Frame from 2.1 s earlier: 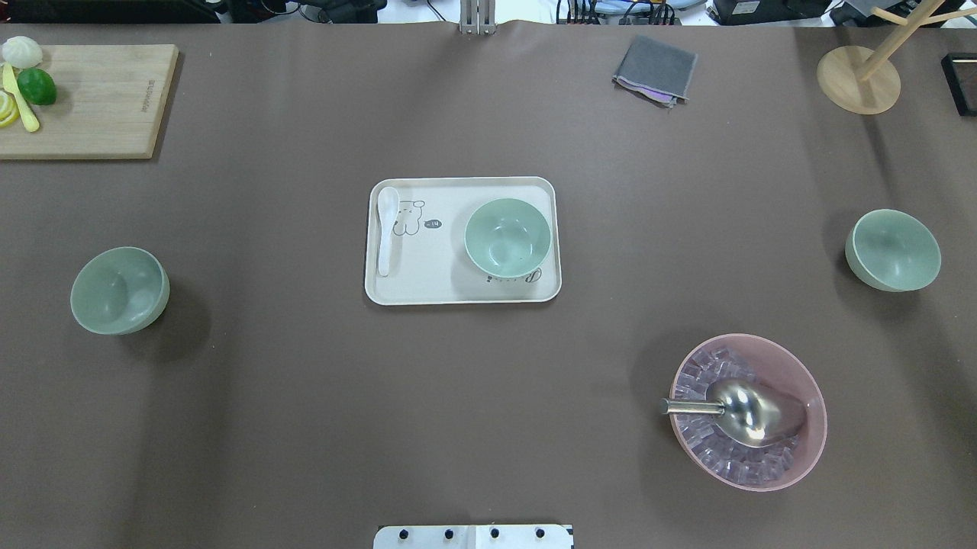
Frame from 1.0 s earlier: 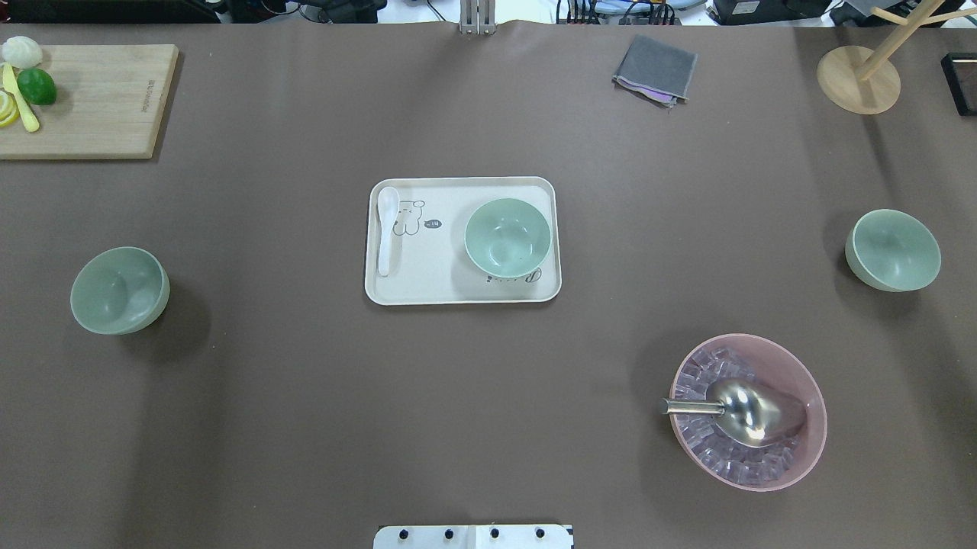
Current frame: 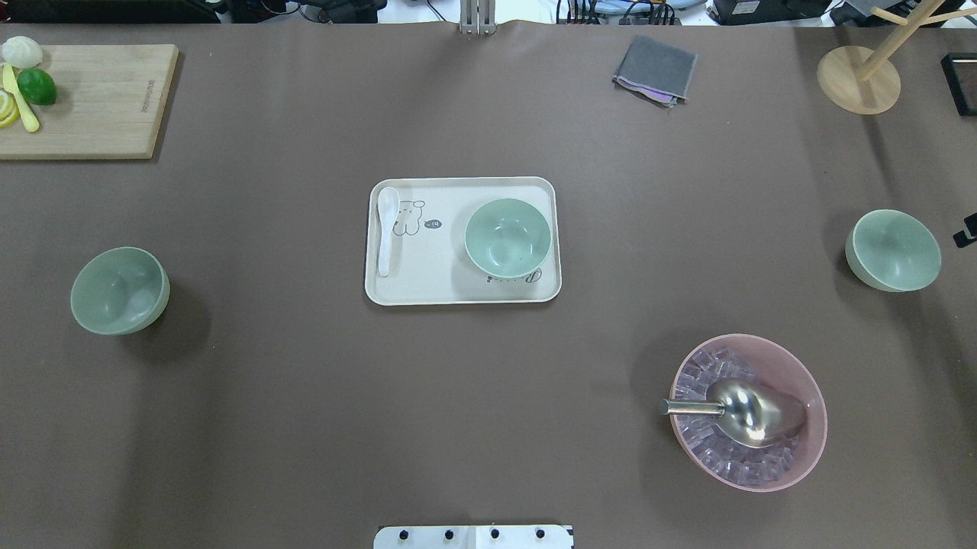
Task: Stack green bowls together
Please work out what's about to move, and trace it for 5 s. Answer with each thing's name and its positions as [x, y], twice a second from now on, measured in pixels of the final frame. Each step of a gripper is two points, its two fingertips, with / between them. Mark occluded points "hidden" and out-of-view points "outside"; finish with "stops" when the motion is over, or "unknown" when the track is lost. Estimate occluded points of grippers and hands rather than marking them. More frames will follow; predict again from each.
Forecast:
green bowl: [893, 250] [893, 250] [872, 236] [836, 212] [715, 194] [607, 202] [546, 223] [518, 233] [511, 229] stops
green bowl: [119, 290] [119, 290] [119, 290] [119, 290] [119, 290] [119, 290] [153, 278] [227, 252] [317, 230] [391, 238] [437, 230]
robot's left gripper: outside outside outside outside outside [52, 302]/[101, 300] [107, 298]/[111, 298] [197, 250]/[199, 250] [274, 251]/[276, 250] [361, 267]/[364, 266] [428, 261]/[431, 260]
robot's right gripper: [960, 244]/outside [913, 240]/[961, 239] [897, 242]/[925, 243] [871, 221]/[874, 221] [753, 202]/[755, 203] [637, 224]/[639, 225] [585, 245]/[587, 247] [556, 255]/[558, 256] [548, 245]/[550, 246] [541, 221]/[571, 235] [633, 173]/[684, 201]

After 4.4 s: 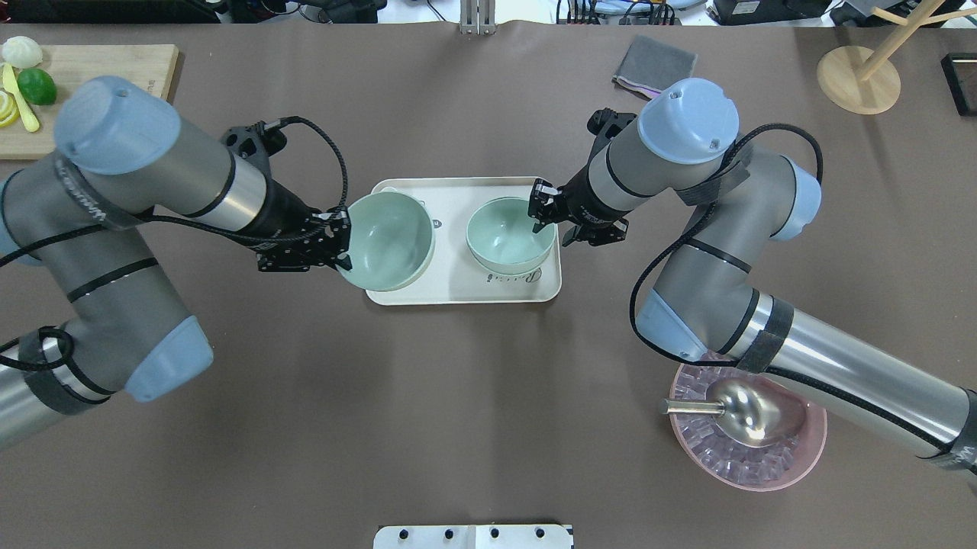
green bowl: [385, 239] [431, 231] [477, 223] [515, 218] [508, 224] stops
robot's left gripper: [347, 266]/[350, 264] [421, 263]/[424, 262] [460, 245]/[463, 244] [474, 239]/[477, 238] [445, 233]/[485, 215] [304, 246]/[361, 228] [42, 281]/[101, 293] outside outside outside outside
robot's right gripper: [541, 228]/[563, 239] [615, 177]/[667, 204] [734, 171]/[784, 197] [772, 179]/[822, 203] [782, 185]/[831, 209] [827, 203]/[876, 222] [945, 247]/outside outside outside stops

